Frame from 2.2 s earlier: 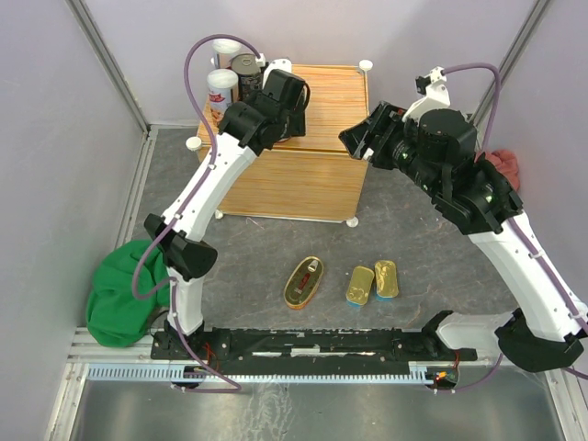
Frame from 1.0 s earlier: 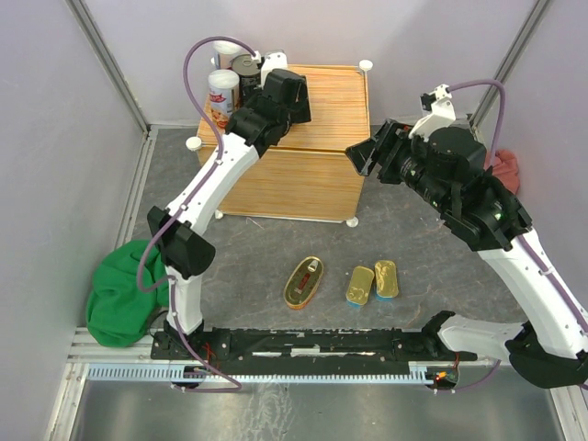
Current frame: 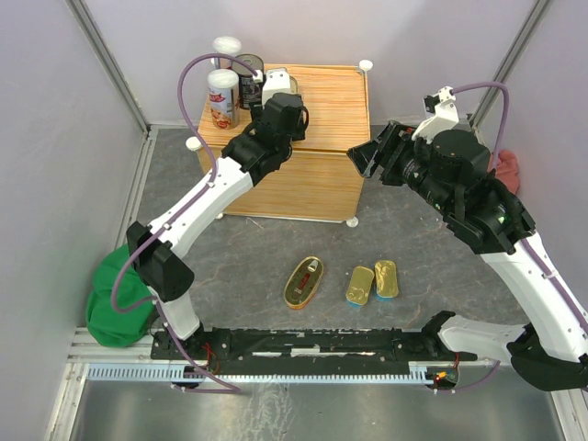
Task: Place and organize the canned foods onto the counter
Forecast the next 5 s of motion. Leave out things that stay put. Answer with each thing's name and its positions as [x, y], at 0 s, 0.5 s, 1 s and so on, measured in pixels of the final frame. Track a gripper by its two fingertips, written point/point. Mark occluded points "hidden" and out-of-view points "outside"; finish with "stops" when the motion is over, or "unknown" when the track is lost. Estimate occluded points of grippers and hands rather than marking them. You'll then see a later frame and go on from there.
oval gold-lidded can with white label: [285, 99] hidden hidden [283, 84] stops
robot's left gripper: [269, 124]/[293, 121] [274, 119]/[297, 117] [273, 115]/[295, 113] [270, 108]/[292, 106] [269, 105]/[290, 103] [267, 103]/[295, 99] [272, 104]/[303, 102] [282, 135]/[316, 141] [293, 235]/[321, 252] [285, 276]/[311, 291] [290, 284]/[315, 300]
robot's right gripper: [352, 149]/[376, 153] [352, 150]/[376, 153] [350, 150]/[374, 154] [347, 151]/[372, 154] [348, 155]/[373, 157] [349, 157]/[375, 160] [351, 159]/[377, 161] [368, 171]/[395, 173] [381, 199]/[408, 200] [389, 220]/[416, 223] [389, 225]/[417, 227]

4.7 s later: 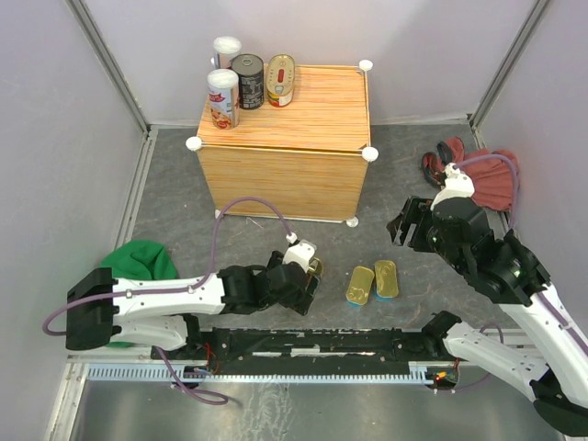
oval gold-lidded can with yellow and red label: [303, 282] [303, 282] [303, 282] [303, 282] [303, 282] [304, 282] [303, 281] [301, 265] [297, 220] [292, 175] [286, 148]
robot's left gripper: [286, 282]/[312, 297] [289, 283]/[315, 299] [287, 278]/[314, 293] [286, 278]/[313, 295] [280, 281]/[305, 299] [287, 280]/[312, 298] [291, 281]/[311, 295] [289, 272]/[310, 286] [288, 241]/[314, 252] [284, 192]/[316, 200] [261, 151]/[292, 156]

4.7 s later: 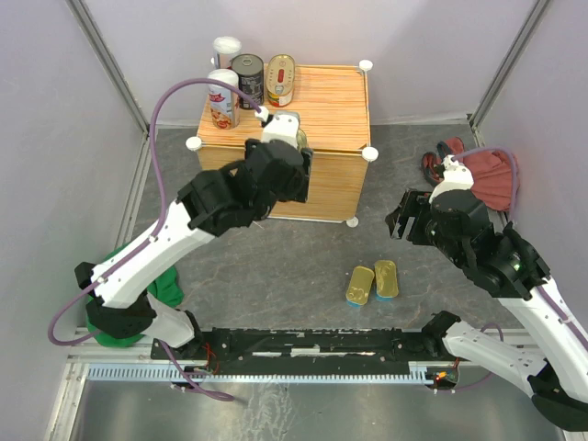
oval gold-lidded can with yellow and red label: [290, 153] [282, 143] [273, 133] [272, 130] [271, 127] stops
robot's left gripper: [271, 172]/[303, 178] [262, 145]/[292, 149] [253, 134]/[283, 138] [257, 133]/[285, 137] [255, 130]/[284, 134] [255, 129]/[285, 132] [256, 124]/[289, 127] [251, 120]/[288, 123] [246, 110]/[285, 112] [272, 146]/[314, 155] [309, 229]/[346, 249]
robot's right gripper: [388, 217]/[416, 219] [387, 213]/[414, 215] [385, 212]/[413, 214] [384, 210]/[411, 212] [382, 211]/[409, 212] [381, 211]/[409, 213] [382, 211]/[409, 213] [382, 212]/[409, 213] [385, 223]/[413, 224] [392, 256]/[422, 256] [392, 275]/[421, 277]

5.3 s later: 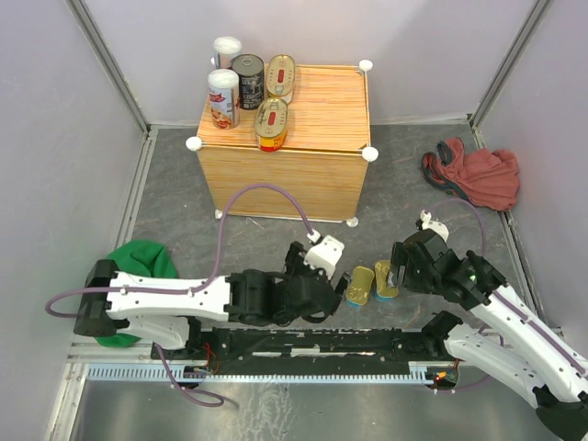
small rectangular blue tin with gold lid: [359, 286] [359, 286] [359, 286] [359, 286] hidden hidden [356, 280] [357, 263] [353, 196] [349, 141] hidden
robot's left gripper: [309, 265]/[341, 286] [331, 295]/[357, 318] [340, 296]/[366, 317] [348, 290]/[375, 308] [349, 284]/[370, 296] [352, 284]/[370, 295] [346, 279]/[365, 290] [339, 265]/[360, 276] [342, 203]/[370, 212] [329, 123]/[355, 126] [314, 105]/[337, 107]
robot's right gripper: [388, 279]/[417, 283] [391, 265]/[419, 273] [394, 259]/[422, 268] [395, 257]/[424, 265] [397, 255]/[427, 262] [397, 255]/[427, 262] [397, 254]/[427, 260] [395, 254]/[425, 260] [393, 250]/[422, 257] stops

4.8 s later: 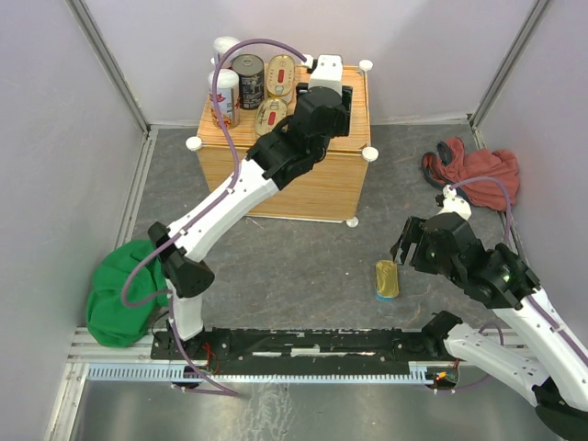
robot's left gripper: [318, 108]/[343, 110] [317, 95]/[340, 95] [316, 92]/[338, 90] [314, 86]/[335, 84] [310, 80]/[340, 76] [327, 76]/[361, 74] [354, 105]/[394, 110] [345, 161]/[384, 173] [320, 209]/[356, 222] [303, 244]/[336, 258] [293, 253]/[326, 265]
robot's right gripper: [392, 249]/[421, 255] [391, 251]/[419, 256] [388, 253]/[417, 256] [385, 255]/[414, 257] [384, 258]/[412, 260] [383, 268]/[411, 270] [378, 274]/[405, 276] [375, 280]/[402, 282] [376, 283]/[397, 285] [378, 287]/[397, 289] [377, 281]/[396, 281]

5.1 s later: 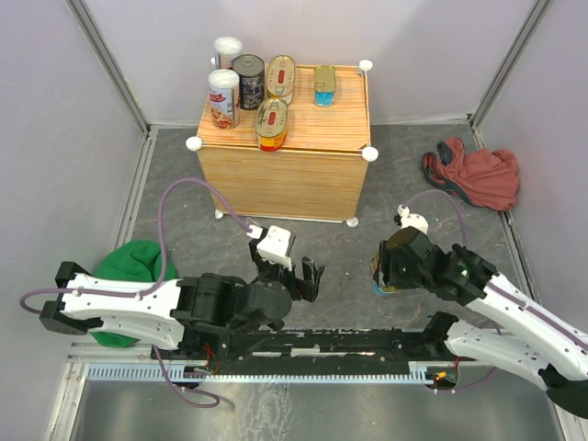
small rectangular blue tin with gold lid: [383, 274] [366, 229] [341, 189] [322, 154] [320, 138] [324, 132] [327, 129] stops
robot's left gripper: [289, 254]/[322, 265] [283, 255]/[315, 265] [283, 256]/[315, 267] [282, 255]/[314, 266] [276, 251]/[308, 263] [274, 248]/[306, 261] [272, 248]/[304, 260] [271, 248]/[304, 260] [268, 248]/[301, 260] [247, 247]/[280, 254] [235, 244]/[268, 247]
robot's right gripper: [376, 276]/[396, 276] [362, 233]/[383, 232] [332, 188]/[355, 185] [317, 155]/[339, 153] [314, 139]/[335, 138] [314, 130]/[335, 130] [319, 123]/[339, 125] [317, 123]/[342, 126] [316, 125]/[346, 128] [355, 135]/[389, 138] [390, 190]/[425, 192]

